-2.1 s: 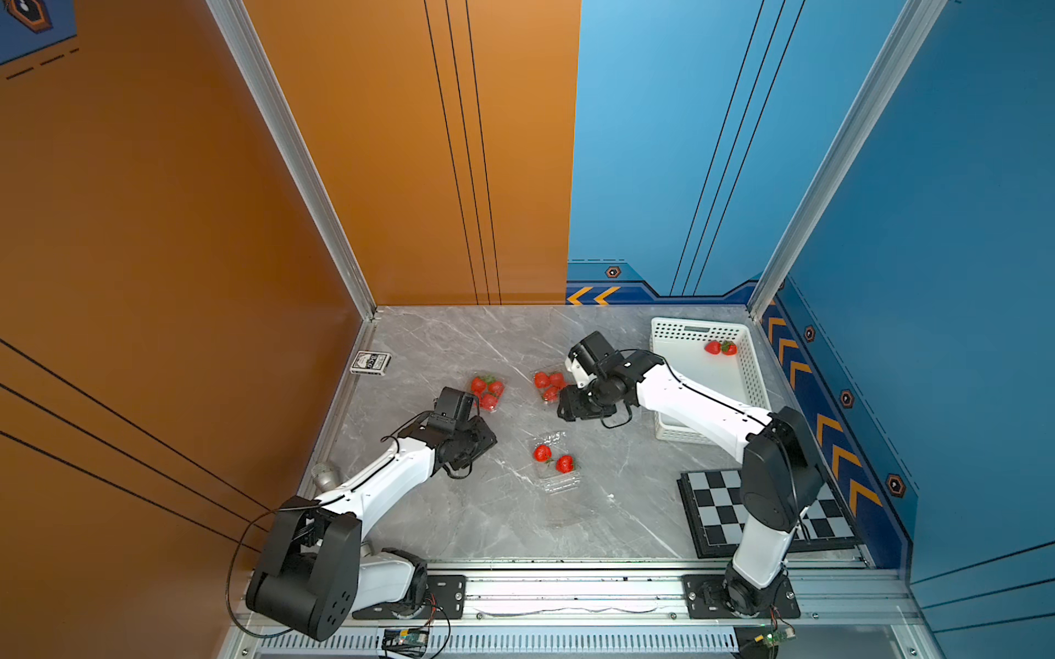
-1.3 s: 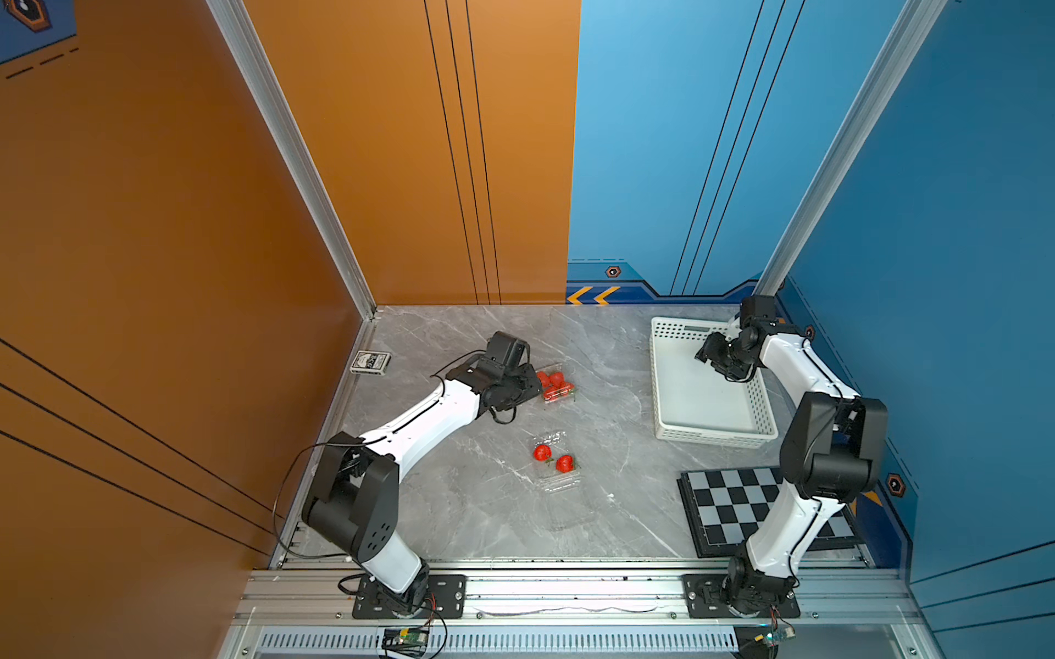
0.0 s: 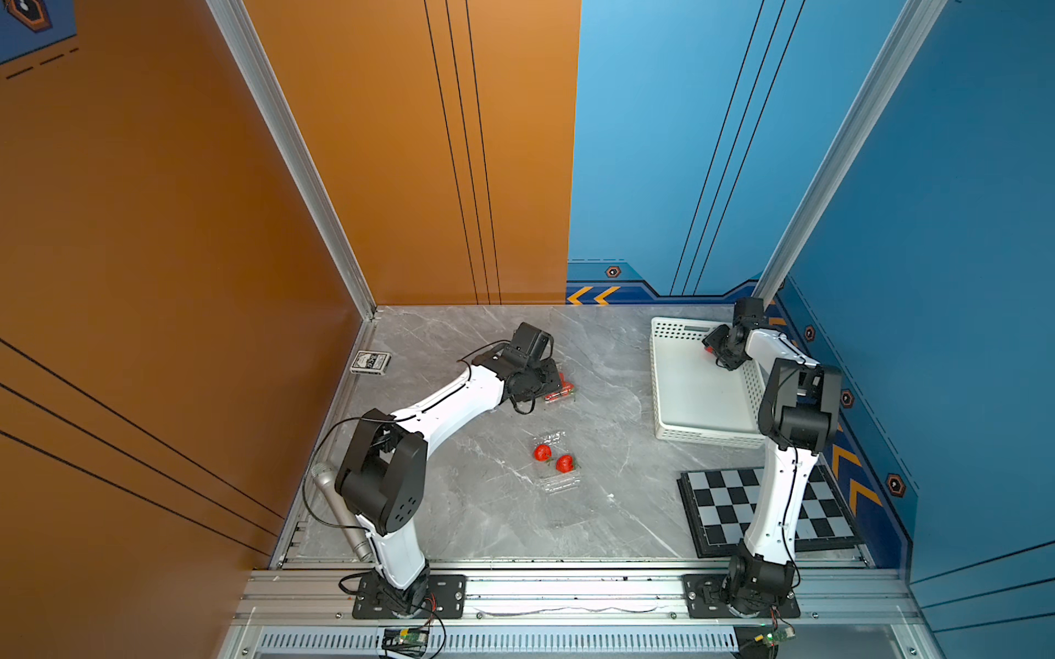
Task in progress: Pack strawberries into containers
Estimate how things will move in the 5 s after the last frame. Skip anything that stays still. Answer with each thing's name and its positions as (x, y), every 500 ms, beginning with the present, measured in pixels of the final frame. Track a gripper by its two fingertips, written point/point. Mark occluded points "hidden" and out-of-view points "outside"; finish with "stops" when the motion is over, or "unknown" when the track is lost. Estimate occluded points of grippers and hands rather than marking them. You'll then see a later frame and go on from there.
red strawberry: (710, 348) (710, 346) (707, 341) (703, 338) (696, 339) (688, 358) (686, 380) (689, 383) (690, 373) (650, 384) (581, 426)
robot's left gripper: (542, 387)/(560, 380) (536, 387)/(554, 380) (534, 386)/(552, 379) (534, 386)/(551, 379) (531, 391)/(548, 384) (525, 394)/(542, 387) (520, 399)/(537, 392) (518, 401)/(535, 393) (517, 403)/(534, 396) (507, 414)/(524, 406) (495, 439)/(512, 431)
robot's right gripper: (708, 342)/(723, 358) (709, 336)/(721, 352) (707, 335)/(715, 345) (699, 329)/(710, 341) (692, 332)/(701, 340) (685, 352)/(694, 361) (683, 376)/(692, 384) (684, 379)/(694, 388) (694, 361)/(704, 371) (640, 379)/(651, 387) (574, 426)/(586, 430)

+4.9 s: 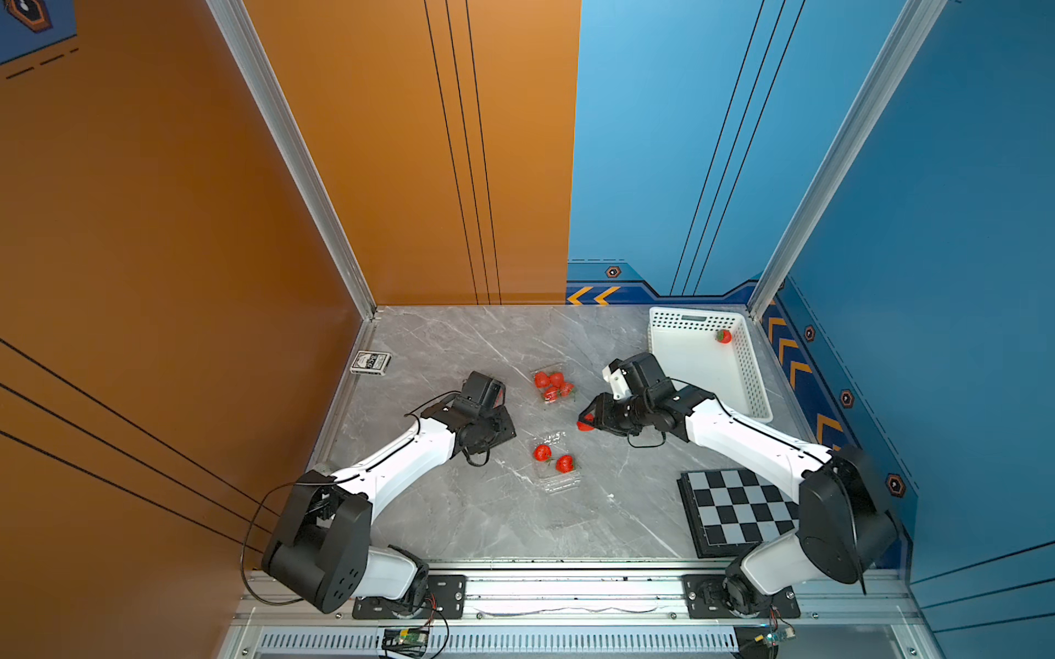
red strawberry: (585, 423) (564, 439) stops
robot's left gripper: (496, 436)/(513, 428) (492, 442)/(509, 434) (495, 441)/(512, 432) (495, 442)/(512, 433) (495, 443)/(512, 434) (501, 430)/(517, 422) (508, 413)/(526, 406) (507, 397)/(524, 391) stops
robot's right gripper: (581, 418)/(593, 422) (558, 438)/(570, 440) (548, 442)/(561, 444) (548, 441)/(565, 444) (558, 433)/(576, 436) (607, 412)/(625, 419) (692, 352)/(709, 363) (709, 329)/(724, 342) (716, 324)/(731, 341) stops

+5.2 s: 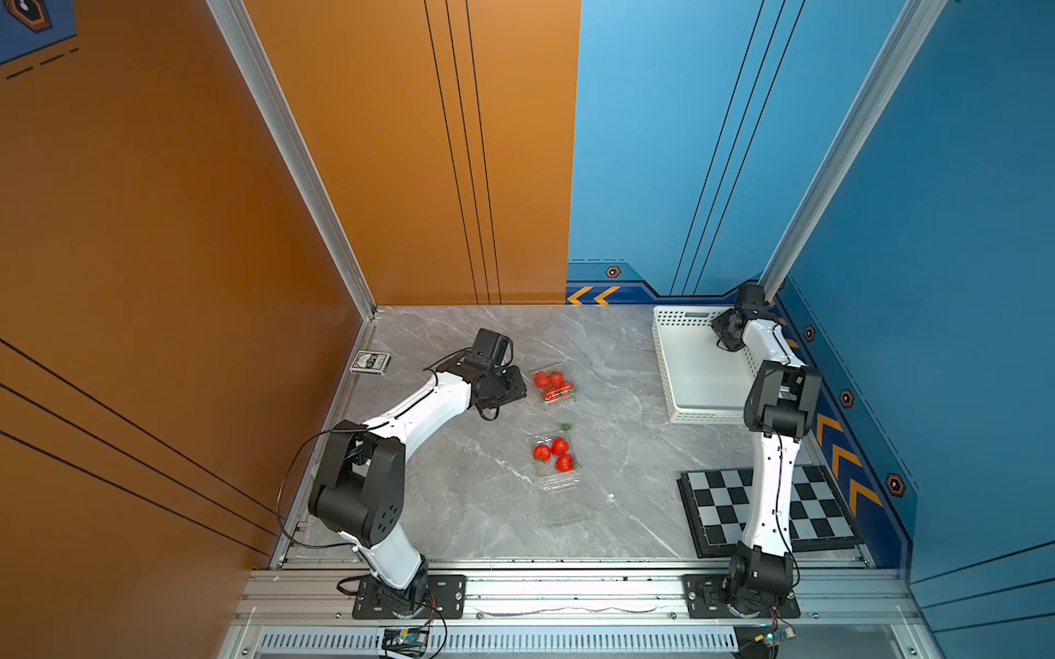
strawberry with green top: hidden (715, 343) (709, 359) (669, 375) (631, 387) hidden hidden hidden hidden hidden (546, 468)
robot's left gripper: (508, 395)/(525, 388) (507, 400)/(523, 393) (503, 410)/(519, 404) (502, 419)/(518, 413) (497, 431)/(513, 423) (495, 436)/(511, 429) (496, 435)/(513, 428) (498, 435)/(514, 428) (498, 435)/(514, 428) (504, 427)/(521, 421) (528, 414)/(544, 411)
robot's right gripper: (719, 328)/(727, 338) (712, 336)/(720, 346) (703, 357)/(711, 368) (690, 353)/(700, 362) (608, 398)/(621, 402) (555, 457)/(569, 457) (540, 462)/(554, 459) (542, 467)/(556, 465) (537, 468)/(557, 464) (541, 448)/(562, 444) (598, 485)/(620, 488)

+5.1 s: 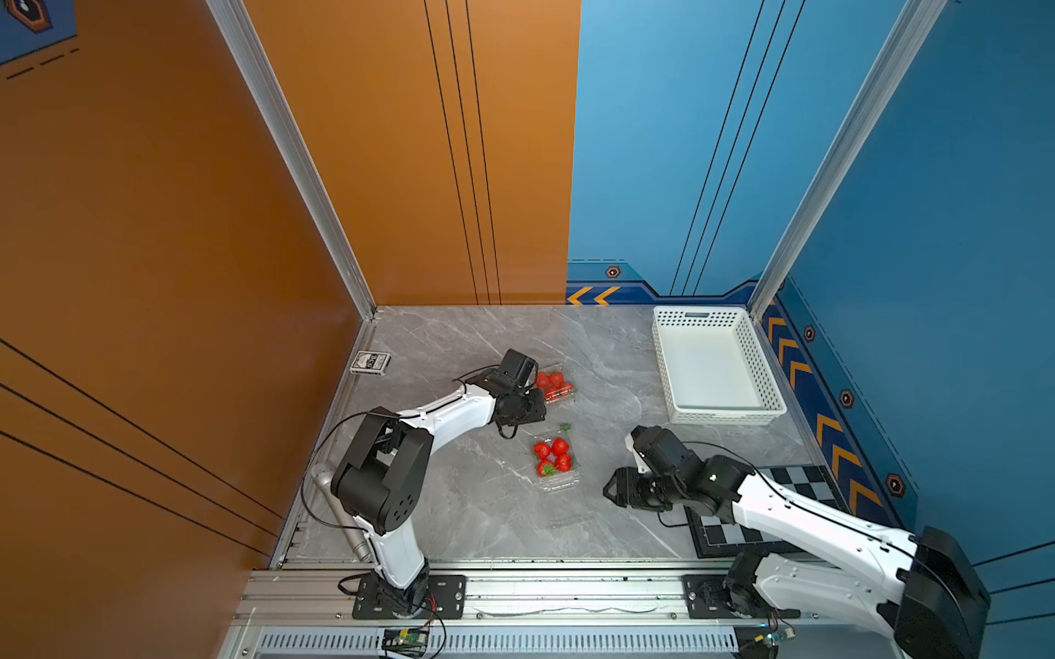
red strawberry: (560, 445) (560, 445) (560, 445) (560, 445) (560, 446) (559, 451) (561, 459) (564, 466) stops
strawberry with green top: (546, 468) (546, 468) (546, 468) (547, 469) (548, 471) (551, 476) (559, 486) (569, 494) (574, 497) stops
clear clamshell container: (559, 476) (559, 476) (559, 476) (560, 477) (562, 479) (568, 482) (578, 485) (590, 488) stops
green strawberry leaf cap: (565, 428) (565, 428) (565, 428) (564, 428) (562, 428) (558, 431) (556, 438) (557, 444) stops
robot's left gripper: (529, 414)/(545, 411) (532, 416)/(548, 413) (534, 421)/(549, 419) (531, 428)/(546, 426) (528, 435)/(543, 433) (525, 442)/(539, 439) (526, 454)/(541, 452) (531, 463)/(546, 461) (532, 473)/(545, 471) (510, 464)/(526, 459) (526, 446)/(540, 441)
robot's right gripper: (604, 492)/(625, 496) (592, 502)/(609, 510) (583, 506)/(599, 513) (582, 507)/(593, 512) (592, 499)/(598, 502) (597, 473)/(610, 480) (616, 480)/(635, 493) (624, 499)/(642, 516) (624, 506)/(639, 521) (620, 494)/(634, 508) (615, 488)/(630, 502)

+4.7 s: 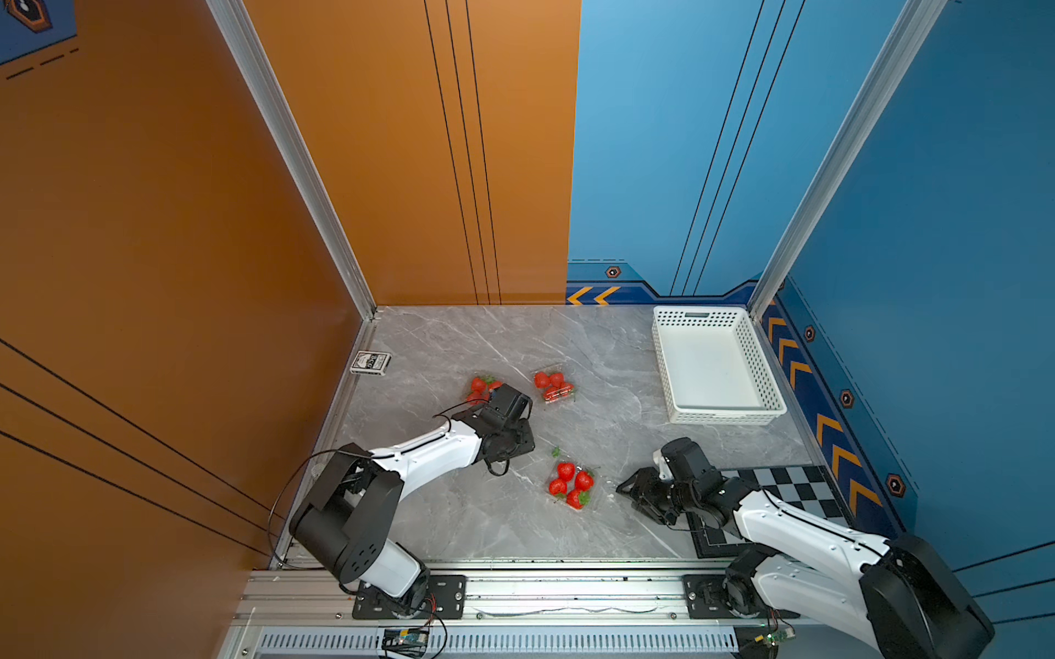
robot's left gripper: (516, 447)/(530, 442) (531, 447)/(545, 443) (544, 449)/(558, 446) (550, 447)/(563, 444) (541, 446)/(555, 442) (539, 451)/(553, 448) (542, 450)/(555, 447) (549, 449)/(562, 446) (552, 451)/(565, 448) (553, 458)/(567, 456) (547, 450)/(562, 448)

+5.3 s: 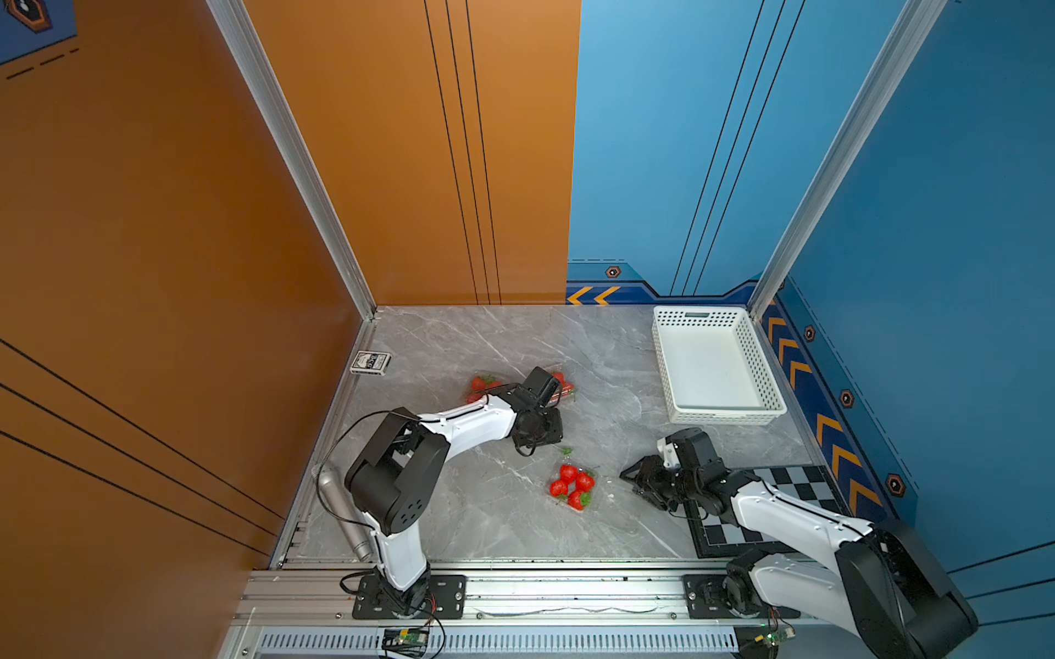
robot's left gripper: (547, 439)/(560, 437) (557, 446)/(567, 445) (560, 453)/(570, 452) (568, 457)/(578, 457) (569, 455)/(578, 455) (565, 456)/(574, 456) (567, 456)/(575, 456) (567, 455)/(575, 455) (559, 452)/(567, 452) stops
robot's right gripper: (621, 476)/(633, 489) (620, 474)/(632, 487) (620, 473)/(632, 487) (618, 473)/(630, 487) (618, 469)/(627, 479) (605, 447)/(615, 452) (608, 457)/(624, 463) (594, 454)/(607, 457) (574, 456)/(584, 456) stops

